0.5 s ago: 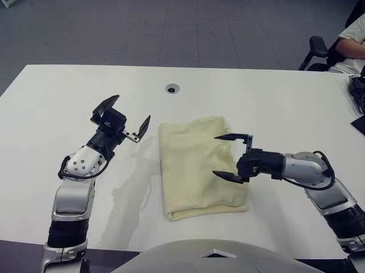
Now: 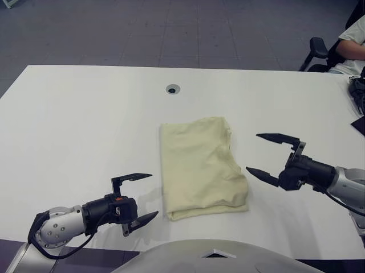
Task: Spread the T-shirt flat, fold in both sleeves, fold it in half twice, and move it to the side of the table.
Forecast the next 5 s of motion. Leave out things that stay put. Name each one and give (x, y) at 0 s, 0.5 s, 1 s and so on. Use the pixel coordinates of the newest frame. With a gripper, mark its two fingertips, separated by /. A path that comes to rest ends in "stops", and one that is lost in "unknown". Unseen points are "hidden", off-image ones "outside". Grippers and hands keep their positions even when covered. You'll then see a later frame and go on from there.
pale yellow T-shirt: (200, 169) (200, 169) (200, 169) (200, 169) (199, 171) (201, 186) (200, 186) (196, 170) (193, 166) (193, 166) (196, 156)
left gripper: (152, 175)/(159, 212) (158, 187)/(162, 213) (164, 199)/(165, 215) (169, 212)/(168, 217) (164, 212)/(162, 216) (157, 223)/(155, 229) (157, 198)/(155, 204) (160, 144)/(160, 148) (164, 117)/(168, 123) (138, 93)/(154, 105) (109, 72)/(144, 89)
right gripper: (256, 135)/(246, 167) (249, 154)/(244, 180) (241, 173)/(242, 193) (234, 193)/(240, 206) (239, 196)/(243, 205) (251, 205)/(254, 216) (251, 190)/(252, 201) (238, 157)/(237, 164) (241, 140)/(238, 150) (221, 123)/(214, 146) (190, 116)/(188, 144)

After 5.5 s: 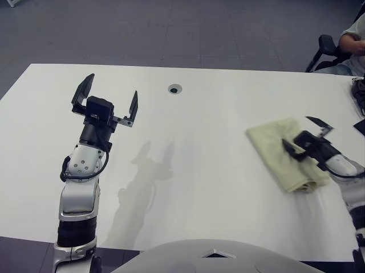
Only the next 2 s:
pale yellow T-shirt: (289, 155) (315, 160) stops
left gripper: (94, 73)/(136, 90) (111, 87)/(150, 101) (125, 73)/(167, 81) (131, 94)/(169, 100) (132, 99)/(169, 106)
right gripper: (305, 117)/(282, 139) (346, 124)/(311, 139) (301, 78)/(254, 89) (288, 95)/(246, 100) (275, 100)/(236, 105)

